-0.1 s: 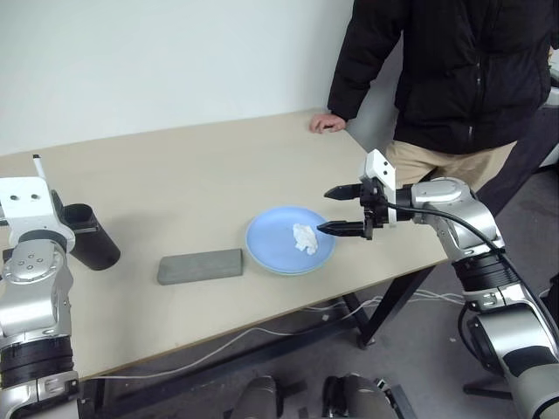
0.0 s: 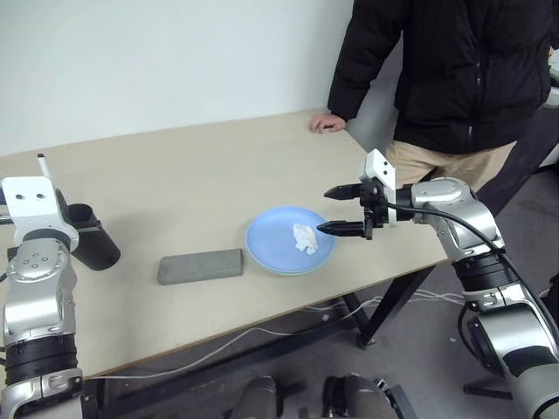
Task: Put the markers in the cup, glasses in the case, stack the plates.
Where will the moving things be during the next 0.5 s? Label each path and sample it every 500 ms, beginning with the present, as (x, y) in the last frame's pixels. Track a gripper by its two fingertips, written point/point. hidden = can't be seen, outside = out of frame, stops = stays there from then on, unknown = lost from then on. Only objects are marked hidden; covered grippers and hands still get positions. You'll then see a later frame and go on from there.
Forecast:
left gripper: (43, 192)/(59, 189) (33, 199)/(93, 192)

